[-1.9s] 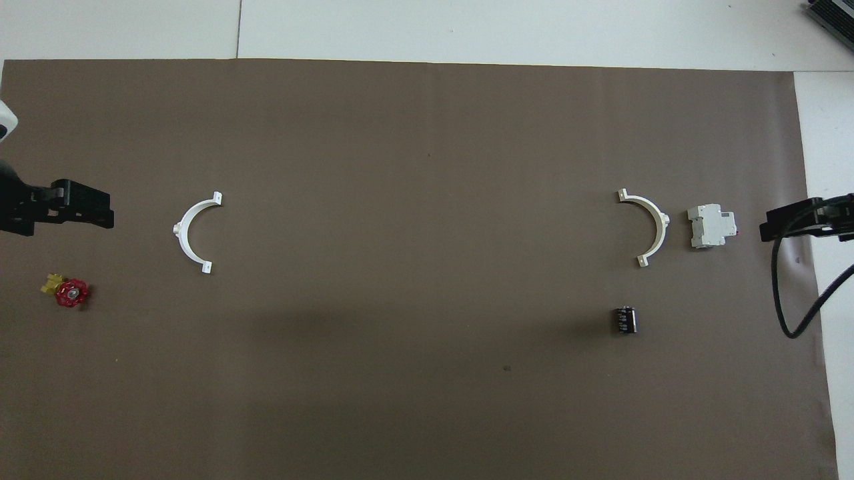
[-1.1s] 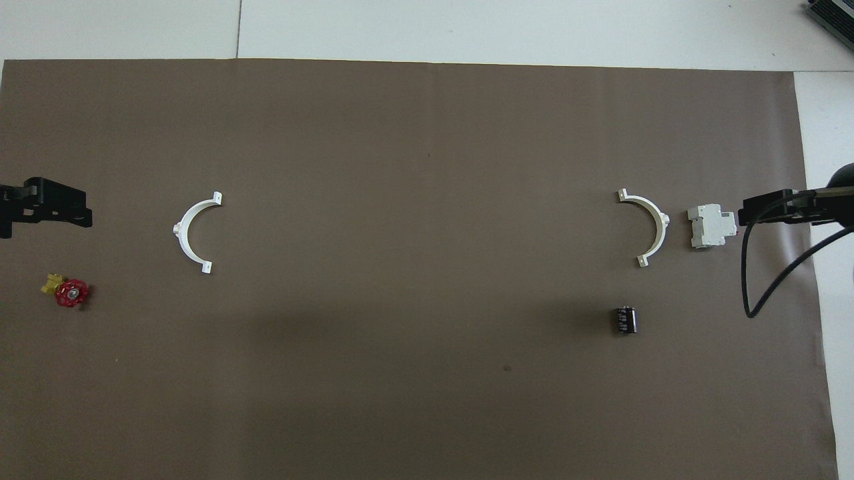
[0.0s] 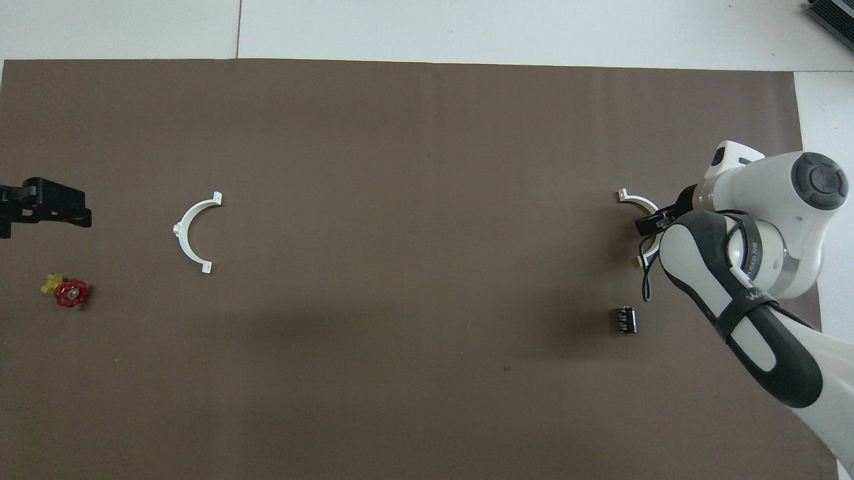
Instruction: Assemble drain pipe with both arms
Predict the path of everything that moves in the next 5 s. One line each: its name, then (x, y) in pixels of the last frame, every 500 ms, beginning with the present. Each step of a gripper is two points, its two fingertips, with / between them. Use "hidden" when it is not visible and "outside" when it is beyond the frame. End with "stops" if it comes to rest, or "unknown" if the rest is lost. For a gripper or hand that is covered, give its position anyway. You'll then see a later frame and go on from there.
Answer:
white half-ring pipe clamp: (646, 228) (646, 228) (636, 223) (570, 222) (485, 235) (445, 240) (437, 245) (432, 248) stops
robot's left gripper: (78, 216)/(0, 227) (78, 216)/(0, 227) (78, 216)/(0, 227) (78, 216)/(0, 227) (78, 216)/(0, 227) (78, 216)/(0, 227) (78, 216)/(0, 227) (78, 216)/(0, 227) (78, 216)/(0, 227) (106, 217)/(35, 229) (156, 215)/(99, 226)
robot's right gripper: (678, 205)/(640, 223) (675, 213)/(647, 226) (658, 213)/(649, 216) (586, 214)/(576, 215) (499, 235)/(489, 236) (462, 237)/(452, 237) (455, 242)/(445, 243) (452, 245)/(441, 246) (490, 226)/(444, 227) (630, 196)/(573, 190) (754, 232)/(692, 224)

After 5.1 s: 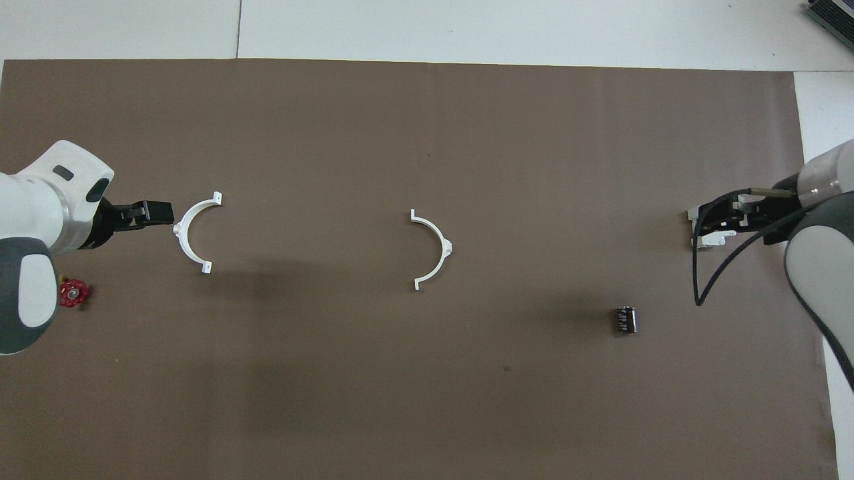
white half-ring pipe clamp: (196, 232) (196, 232) (196, 232) (199, 232) (204, 225) (262, 215) (338, 228) (382, 245) (388, 249) stops
robot's left gripper: (163, 213)/(107, 225) (194, 226)/(147, 237) (202, 227)/(156, 237) (200, 228)/(167, 236) (189, 231)/(181, 233) (248, 214)/(241, 219) (329, 238)/(321, 244) (379, 254)/(372, 259) stops
robot's right gripper: (767, 236)/(704, 228) (843, 245)/(778, 239) outside/(812, 227) outside/(789, 227) stops

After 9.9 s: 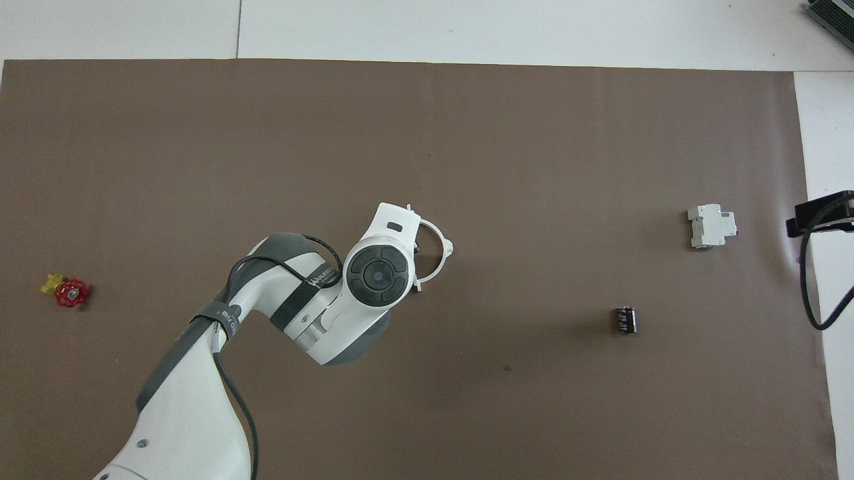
robot's left gripper: (385, 251)/(378, 254) (386, 251)/(377, 255) (402, 245)/(363, 264) (397, 242)/(355, 262) (307, 212)/(254, 234) (154, 209)/(91, 226) (87, 244)/(15, 251) (103, 247)/(32, 252) (110, 261)/(38, 264) (98, 275)/(26, 274) (99, 260)/(25, 264)

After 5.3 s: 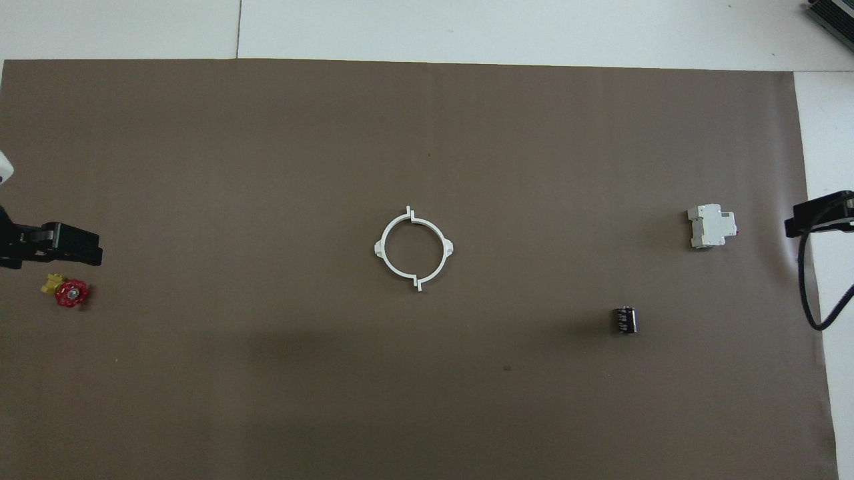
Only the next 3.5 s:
robot's left gripper: (89, 254)/(12, 258) (87, 251)/(10, 254) (82, 250)/(4, 254) (82, 250)/(4, 254) (80, 249)/(2, 252) (85, 249)/(7, 252) (88, 248)/(9, 251) (85, 238)/(6, 242)

